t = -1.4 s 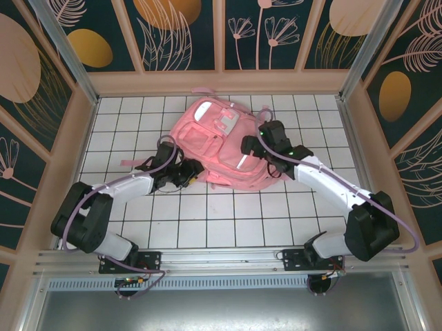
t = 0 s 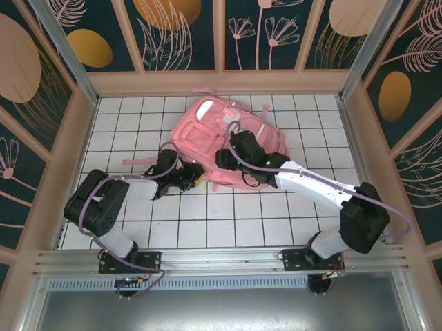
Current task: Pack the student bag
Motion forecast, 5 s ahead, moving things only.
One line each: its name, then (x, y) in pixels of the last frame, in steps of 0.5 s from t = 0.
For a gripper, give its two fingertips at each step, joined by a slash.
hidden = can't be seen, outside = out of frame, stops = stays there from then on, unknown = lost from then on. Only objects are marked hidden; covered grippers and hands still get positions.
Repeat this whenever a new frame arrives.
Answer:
pink student backpack: (227, 142) (229, 140) (230, 138) (230, 137) (230, 137) (226, 135) (213, 134) (204, 132) (200, 131) (198, 132) (193, 133)
robot's left gripper: (203, 176)/(205, 172) (207, 170)/(207, 170) (207, 171)/(207, 171) (207, 171)/(208, 171) (208, 171)/(208, 171) (198, 169)/(198, 168) (174, 156)/(174, 156) (157, 152)/(163, 142) (178, 181)/(183, 170) (187, 170)/(188, 169) (168, 169)/(168, 168)
robot's right gripper: (220, 156)/(234, 156) (215, 185)/(221, 185) (217, 189)/(224, 189) (214, 184)/(220, 185) (219, 184)/(219, 184) (236, 188)/(236, 188) (258, 180)/(258, 180) (223, 183)/(223, 183) (197, 183)/(197, 183) (199, 183)/(199, 183) (230, 167)/(230, 167)

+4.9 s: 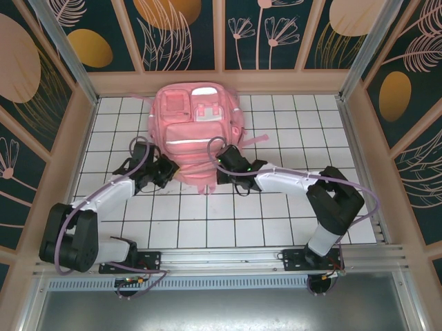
pink student backpack: (196, 132) (183, 136) (181, 135) (179, 135) (177, 134) (182, 134) (197, 136) (212, 137) stops
robot's left gripper: (176, 169)/(177, 169) (139, 170)/(144, 163) (165, 180)/(170, 168) (176, 174)/(176, 173) (169, 168)/(169, 168) (173, 167)/(173, 167) (207, 163)/(207, 163) (191, 147)/(211, 134) (115, 139)/(141, 129) (103, 162)/(126, 151) (115, 156)/(139, 150)
robot's right gripper: (225, 171)/(225, 171) (218, 166)/(218, 166) (204, 172)/(204, 172) (204, 172)/(204, 172) (226, 152)/(226, 152) (225, 147)/(225, 147) (252, 143)/(252, 143) (264, 130)/(280, 133) (302, 124)/(325, 135) (311, 151)/(333, 160) (304, 146)/(327, 153)

